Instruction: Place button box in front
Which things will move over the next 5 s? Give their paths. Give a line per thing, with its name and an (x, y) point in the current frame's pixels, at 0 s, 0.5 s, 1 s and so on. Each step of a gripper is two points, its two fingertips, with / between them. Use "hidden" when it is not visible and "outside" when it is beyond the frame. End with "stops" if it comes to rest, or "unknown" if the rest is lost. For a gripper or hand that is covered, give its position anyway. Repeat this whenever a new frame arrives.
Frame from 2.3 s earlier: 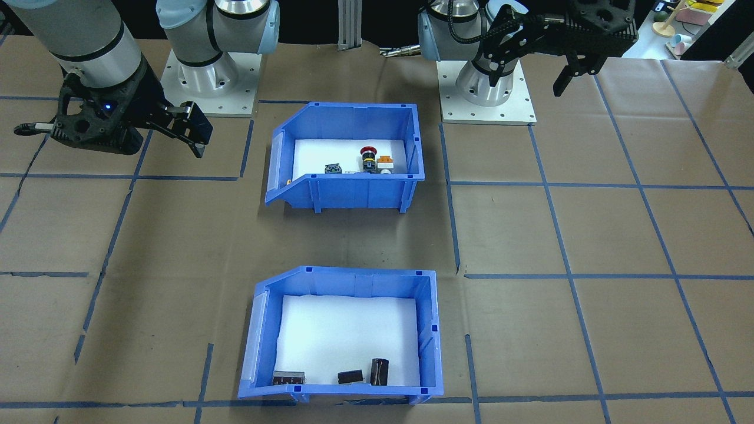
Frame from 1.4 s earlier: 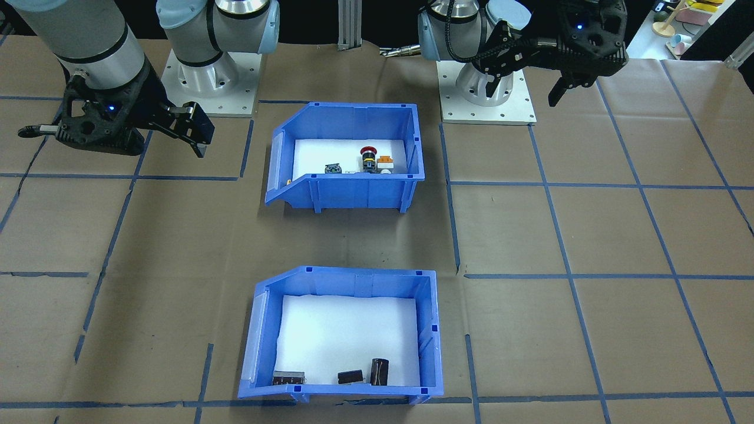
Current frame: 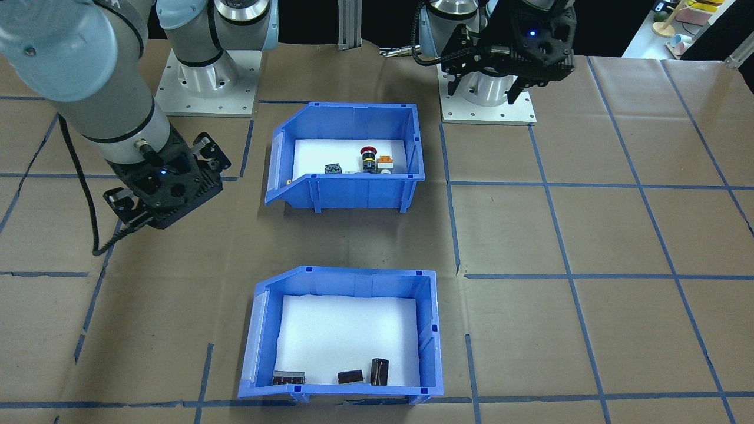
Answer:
blue bin with push buttons: (346, 158) (346, 158) (346, 158) (346, 158) (346, 158) (346, 158) (346, 158) (346, 160) (345, 162) (335, 164) (326, 174)
blue bin with black capacitors: (343, 334) (343, 334) (343, 334) (343, 334) (343, 334) (343, 334) (343, 334) (325, 345) (302, 353) (196, 328) (107, 302)
robot's left gripper: (509, 98)/(454, 91) (464, 93)/(414, 92) (448, 84)/(414, 99) (423, 73)/(409, 98) (402, 77)/(398, 105) (393, 91)/(390, 120) (377, 106)/(376, 133) (368, 114)/(367, 137) (365, 131)/(365, 134) (347, 124)/(347, 124) (345, 133)/(345, 133)
robot's right gripper: (215, 187)/(162, 221) (265, 214)/(232, 263) (347, 231)/(336, 281) (366, 236)/(365, 285) (367, 252)/(366, 298) (365, 268)/(364, 304) (364, 285)/(364, 291) (367, 292)/(367, 295) (332, 300)/(331, 303) (220, 290)/(219, 294) (131, 244)/(130, 248)

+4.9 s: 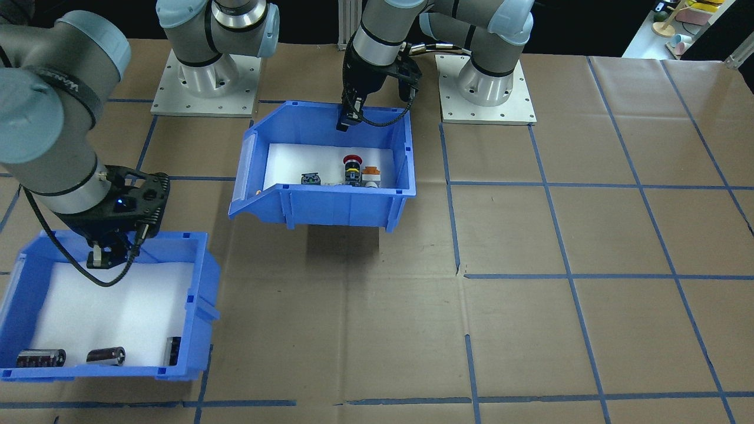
blue bin with push buttons: (326, 166) (327, 217) (328, 269) (328, 309) (325, 322) (325, 331) stops
blue bin with black capacitors: (107, 306) (104, 276) (100, 246) (98, 224) (99, 224) (103, 222) (117, 213) (150, 199) (184, 184) (218, 172) (258, 166)
robot's left gripper: (342, 128)/(342, 128) (361, 180)/(361, 180) (350, 233)/(350, 234) (344, 261)/(344, 261) (340, 274)/(340, 279) (350, 260)/(348, 301) (374, 263)/(370, 306) (402, 206)/(380, 245) (426, 156)/(384, 180) (442, 126)/(388, 133) (467, 110)/(411, 106)
robot's right gripper: (140, 252)/(139, 256) (109, 204)/(107, 208) (119, 178)/(118, 182) (122, 176)/(121, 180) (123, 176)/(122, 180) (126, 175)/(125, 179) (140, 163)/(138, 167) (168, 146)/(167, 150) (209, 138)/(208, 142) (243, 129)/(241, 133) (280, 119)/(280, 123)

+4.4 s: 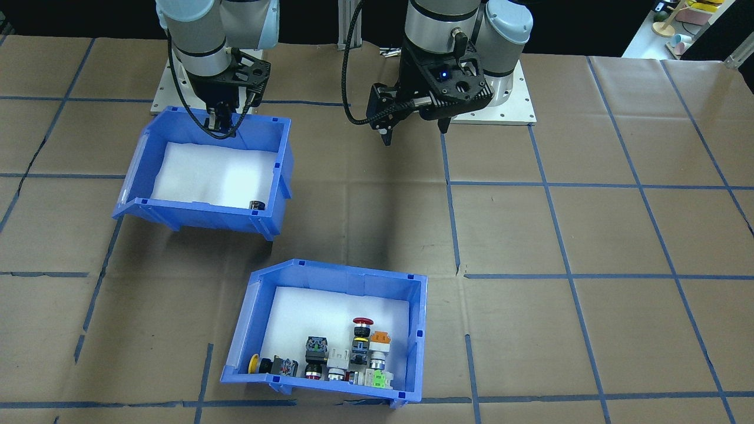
blue bin with black capacitors: (209, 173) (248, 168) (285, 163) (295, 165) (306, 167) (312, 168) stops
robot's left gripper: (439, 129)/(388, 140) (453, 116)/(398, 112) (505, 101)/(450, 97) (514, 88)/(458, 82) (511, 93)/(457, 85) (512, 96)/(457, 89) (518, 99)/(464, 92) stops
robot's right gripper: (233, 132)/(232, 136) (272, 121)/(271, 124) (306, 124)/(306, 128) (326, 128)/(326, 131) (328, 112)/(326, 141) (328, 110)/(326, 138) (318, 106)/(311, 136) (274, 120)/(251, 153) (220, 138)/(171, 163) (188, 131)/(128, 136) (197, 113)/(140, 107)

